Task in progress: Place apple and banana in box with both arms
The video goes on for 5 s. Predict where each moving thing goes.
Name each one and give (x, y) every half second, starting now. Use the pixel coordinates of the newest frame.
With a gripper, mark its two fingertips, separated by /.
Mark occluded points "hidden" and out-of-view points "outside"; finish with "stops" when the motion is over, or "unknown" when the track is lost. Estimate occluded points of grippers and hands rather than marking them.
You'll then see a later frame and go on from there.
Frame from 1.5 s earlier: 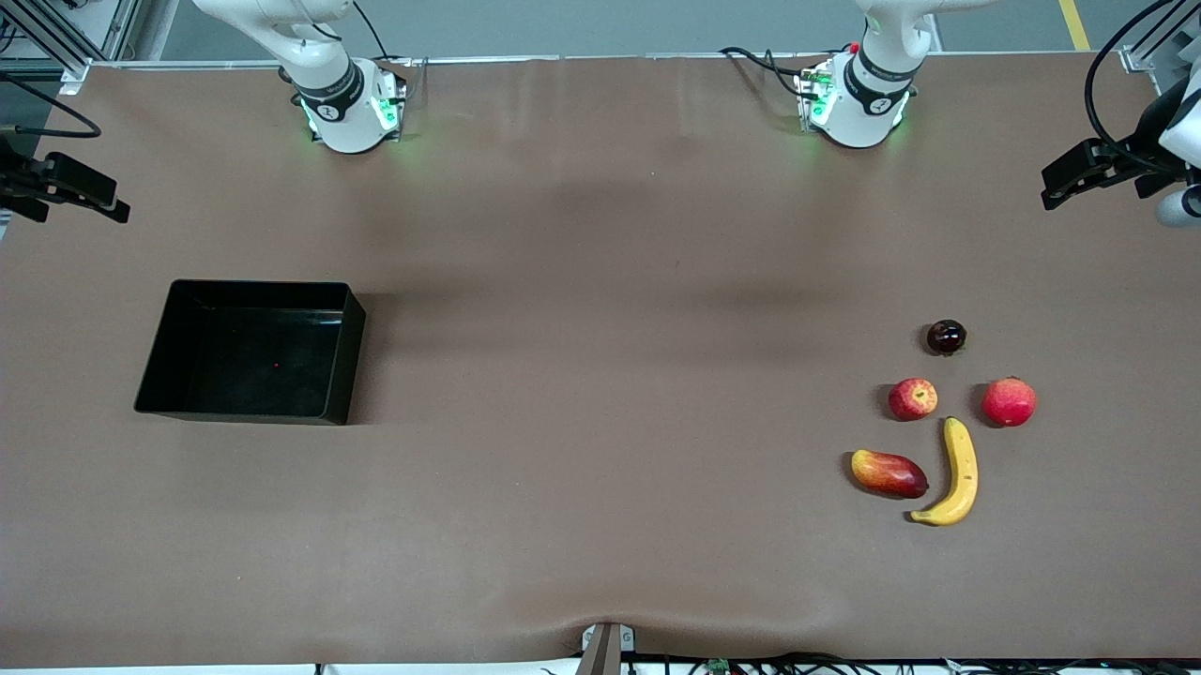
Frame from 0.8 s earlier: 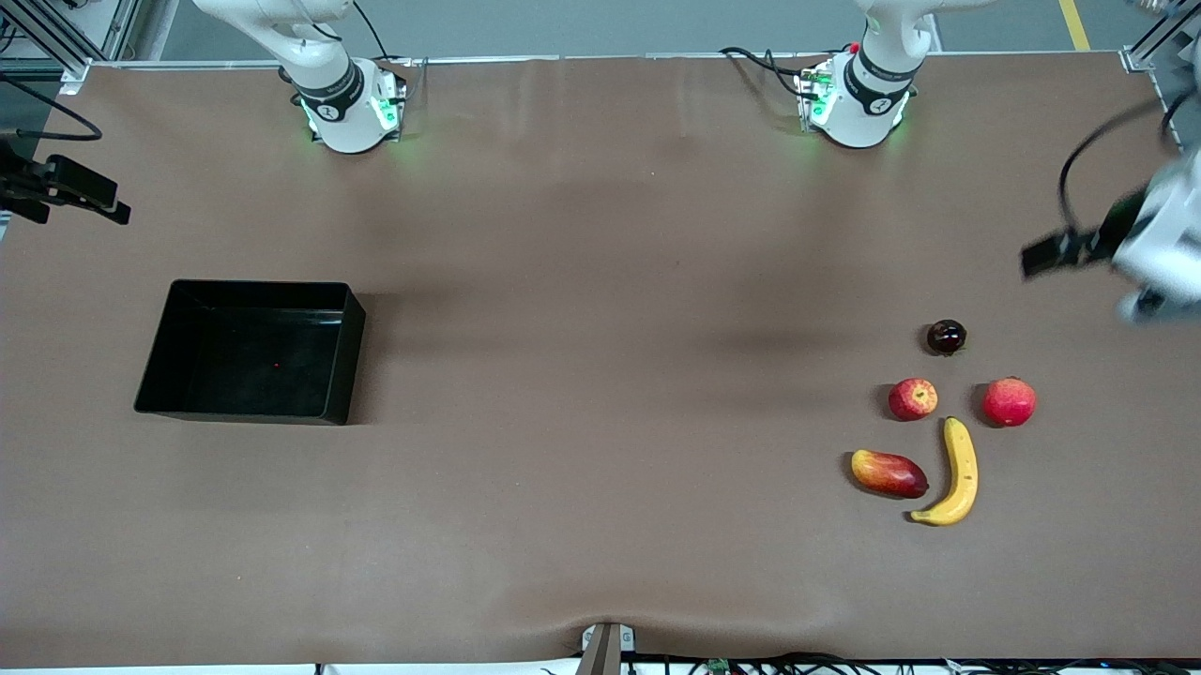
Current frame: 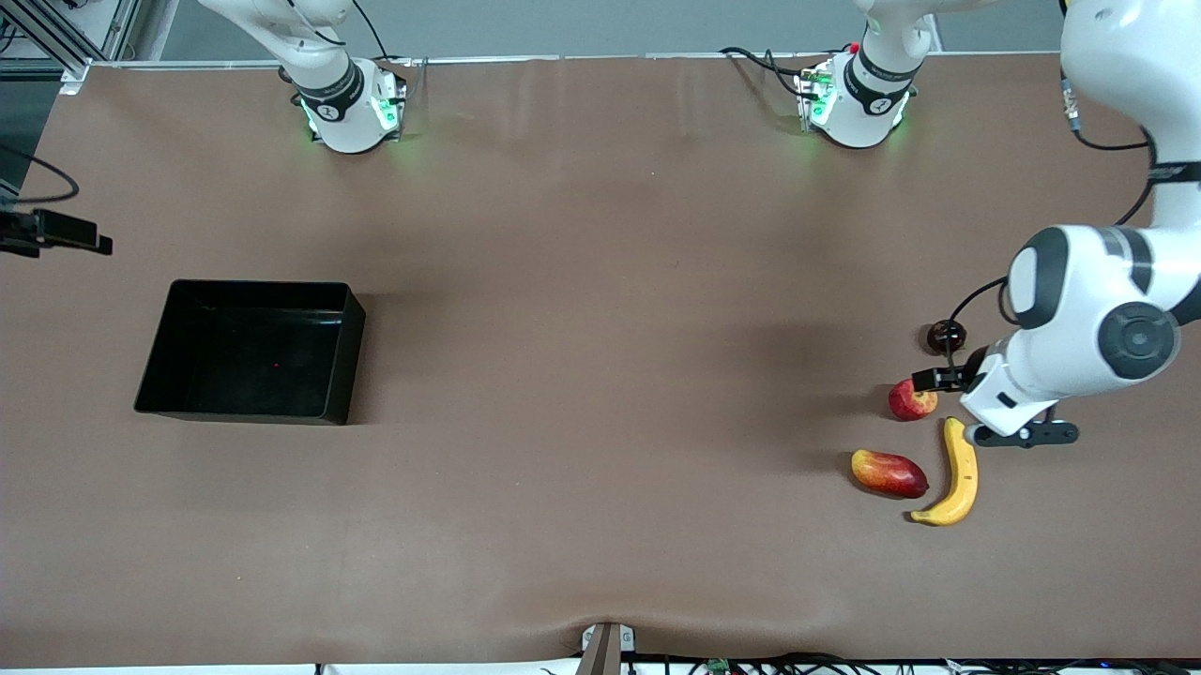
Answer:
black box: (251, 351) (251, 351) (251, 351) (258, 345) (274, 332) (289, 319) (357, 303) (466, 291) (540, 294) (584, 304) (628, 314)
red-yellow apple: (914, 398) (914, 398) (914, 398) (916, 397) (920, 397) (925, 396) (928, 395) (931, 389) (896, 371) (827, 347) (759, 323)
robot's left gripper: (921, 386)/(979, 383) (895, 390)/(946, 387) (901, 402)/(952, 397) (889, 406)/(937, 398) (893, 406)/(926, 400) (907, 409)/(941, 403) (913, 401)/(948, 395) (914, 394)/(950, 388) (901, 386)/(937, 380) (824, 375)/(860, 367) (744, 346)/(779, 336)
robot's right gripper: (40, 250)/(108, 247) (67, 314)/(126, 312) (96, 340)/(150, 334) (146, 334)/(174, 331) (160, 328)/(163, 328) (167, 319)/(170, 319) (238, 303)/(241, 302) (365, 292)/(368, 291) (464, 302)/(467, 301) (549, 298)/(552, 298) (548, 313)/(578, 310)

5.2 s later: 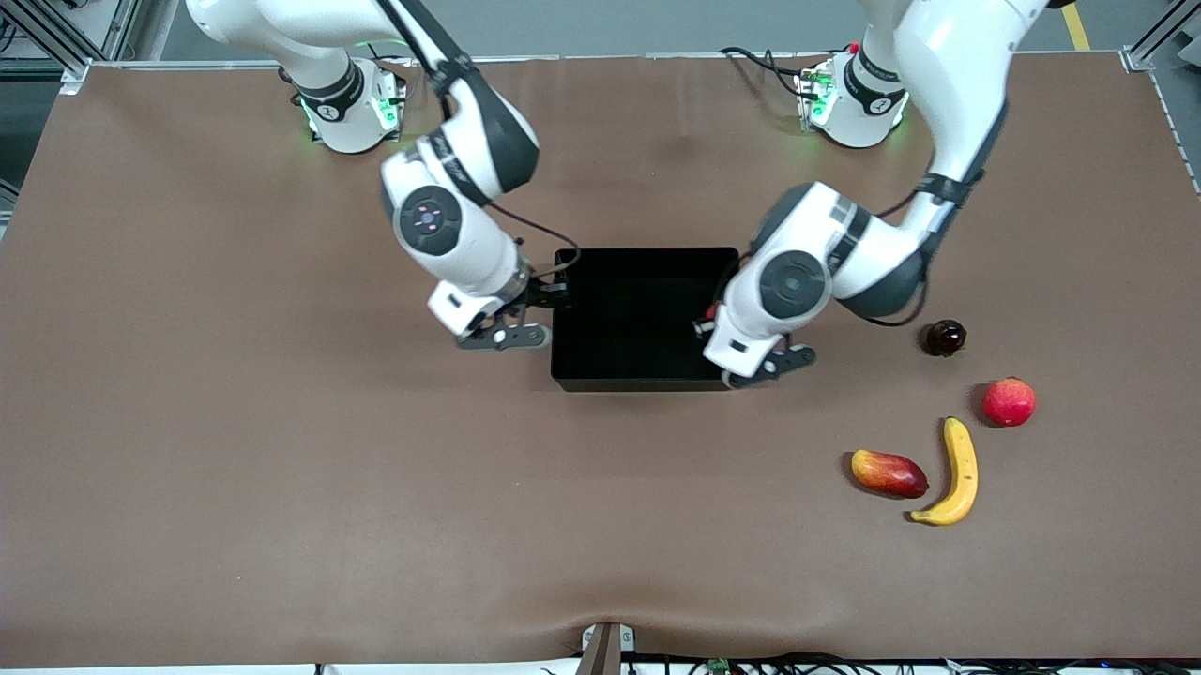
red-yellow apple: (726, 311) hidden hidden hidden (685, 285) stops
yellow banana: (959, 476) (959, 476) (959, 476) (959, 476) (959, 476) (959, 476) (959, 476) (959, 476) (959, 476) (959, 476) (936, 452)
robot's left gripper: (710, 330)/(744, 319) (678, 310)/(710, 299) (668, 293)/(699, 284) (660, 311)/(707, 297) (780, 382)/(837, 369) (870, 413)/(925, 411) (908, 431)/(962, 431) (938, 447)/(994, 452) (937, 468)/(991, 475) (950, 476)/(989, 480) (971, 459)/(991, 462)
robot's right gripper: (516, 312)/(564, 309) (402, 324)/(463, 327) (241, 293)/(309, 303) (101, 249)/(175, 257) (43, 170)/(121, 173) (9, 185)/(89, 187) (5, 214)/(88, 212) (24, 205)/(105, 202) stops

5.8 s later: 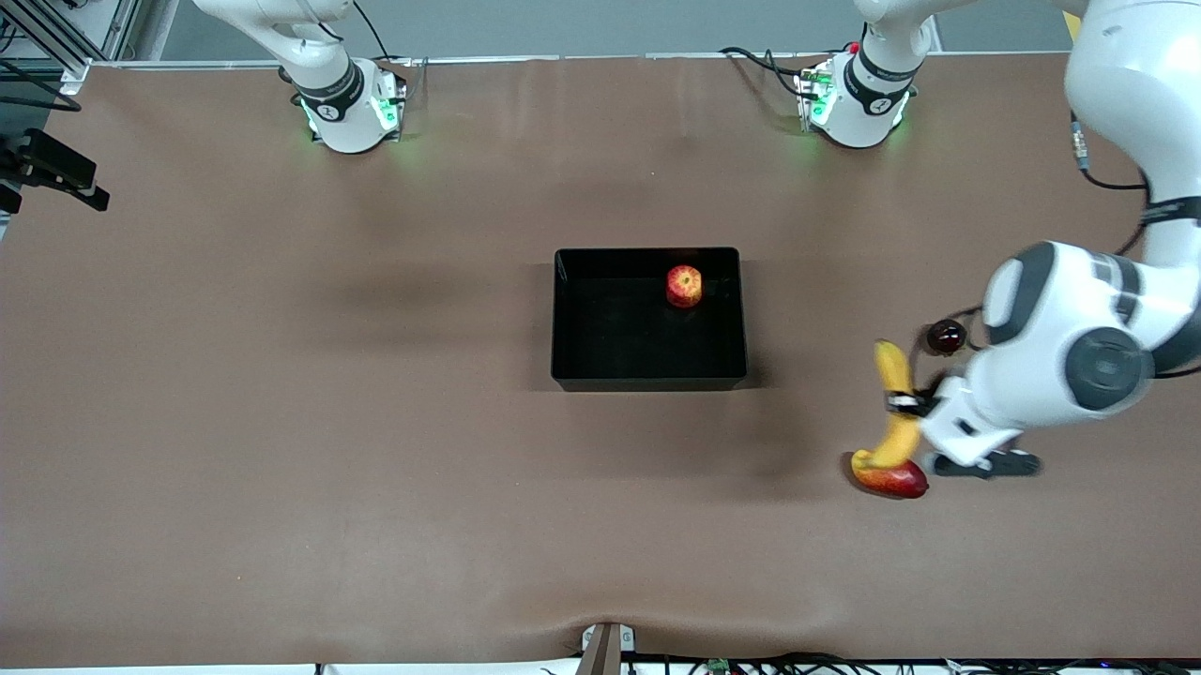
yellow banana: (897, 411) (763, 356) (646, 310) (637, 314) (627, 317) stops
robot's left gripper: (893, 407)/(913, 406) (752, 352)/(771, 348) (636, 299)/(654, 295) (623, 305)/(639, 301) (612, 314)/(633, 309) (642, 358)/(694, 341) (793, 361)/(859, 342) (908, 337)/(983, 322) (940, 282)/(1021, 273) (991, 248)/(1067, 240) (1001, 224)/(1077, 216)

